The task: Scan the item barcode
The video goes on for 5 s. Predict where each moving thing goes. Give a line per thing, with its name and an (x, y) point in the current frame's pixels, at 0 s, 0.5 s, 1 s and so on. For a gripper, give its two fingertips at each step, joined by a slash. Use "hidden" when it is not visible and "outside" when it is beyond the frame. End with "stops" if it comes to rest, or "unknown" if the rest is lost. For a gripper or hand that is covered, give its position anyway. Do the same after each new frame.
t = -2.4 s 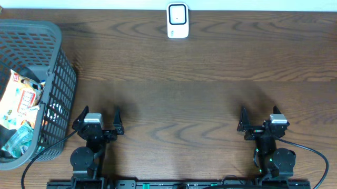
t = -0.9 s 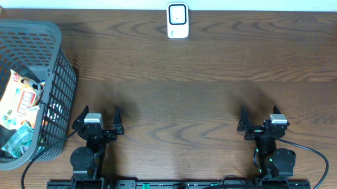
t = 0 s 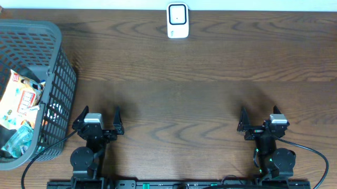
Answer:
robot's left gripper: (89, 107)/(117, 107) (89, 107)/(117, 107) (99, 106)/(124, 108) (100, 99)/(121, 104) (78, 86)/(105, 97) (81, 57)/(114, 56) (21, 47)/(56, 33) outside/(4, 45) outside outside/(3, 68) outside/(24, 90)

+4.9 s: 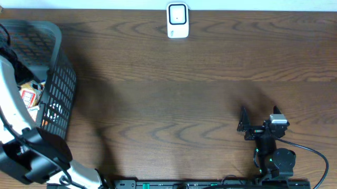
small orange tissue pack: (36, 117) hidden hidden hidden hidden hidden hidden hidden (58, 47) (130, 51) (170, 73)
robot's left gripper: outside/(19, 85) (11, 112)/(38, 99) (25, 121)/(49, 108) (24, 118)/(49, 105) (25, 119)/(43, 108) (31, 121)/(43, 114) (38, 122)/(40, 121) (6, 86)/(7, 84) (31, 49)/(32, 47) (134, 44)/(135, 43) (171, 68)/(172, 68)

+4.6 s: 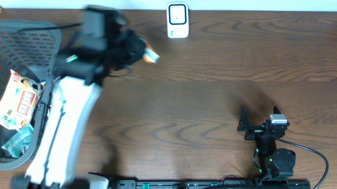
small orange tissue pack: (148, 53) (175, 78) stops
robot's left gripper: (146, 48)/(148, 48) (173, 72)/(174, 71) (173, 73)/(186, 72) (114, 49)/(132, 45) outside/(17, 72) outside/(8, 100) (13, 142)/(25, 118) (25, 154)/(34, 132) (32, 154)/(38, 136) (37, 155)/(41, 140) (39, 150)/(40, 148)

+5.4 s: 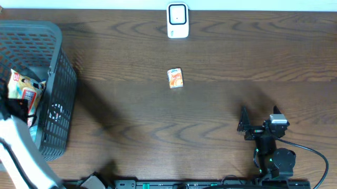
small orange tissue pack: (175, 78) (175, 78) (175, 78) (175, 78) (175, 78) (176, 78) (176, 78) (181, 79) (189, 81) stops
small teal tissue pack: hidden (6, 75) (69, 40) (135, 53) hidden hidden hidden hidden hidden hidden hidden
robot's left gripper: (15, 119)/(15, 115) (10, 74)/(10, 71) (77, 46)/(79, 44) (143, 57)/(146, 57) (156, 70)/(159, 70) (156, 75)/(158, 75) (160, 80)/(163, 80) (174, 83)/(176, 83) (169, 75)/(175, 76) (162, 70)/(182, 73) (105, 53)/(138, 50)

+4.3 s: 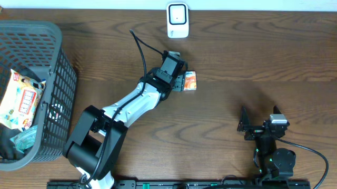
crinkled teal wipes packet: (26, 139) (26, 139) (26, 139) hidden (26, 139) hidden hidden hidden (4, 86) (36, 49) (122, 38)
large yellow-white packet with red label: (21, 100) (21, 100) (21, 100) (21, 100) (21, 100) (21, 100) (21, 98) (22, 95) (25, 91) stops
robot's left gripper: (163, 74)/(180, 77) (146, 52)/(172, 55) (23, 72)/(57, 52) outside/(4, 77) (6, 134)/(24, 108) (35, 142)/(46, 119) (34, 138)/(37, 130) (38, 131)/(38, 130) outside (32, 45)/(33, 44) (130, 44)/(131, 44)

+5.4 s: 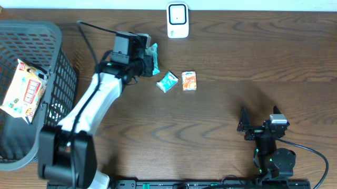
crinkled teal wipes packet: (151, 59) (144, 74) stops
large yellow-white packet with red label: (25, 91) (25, 91) (25, 91) (25, 91) (25, 91) (25, 91) (23, 89) (16, 79) (20, 67) (69, 48) (117, 30)
robot's left gripper: (149, 62)/(150, 62) (144, 64)/(152, 65) (101, 34)/(121, 35) outside outside/(24, 92) (17, 103)/(43, 100) (22, 101)/(47, 101) (32, 102)/(33, 102) (3, 80)/(5, 79) (27, 44)/(28, 43) (112, 33)/(114, 32)

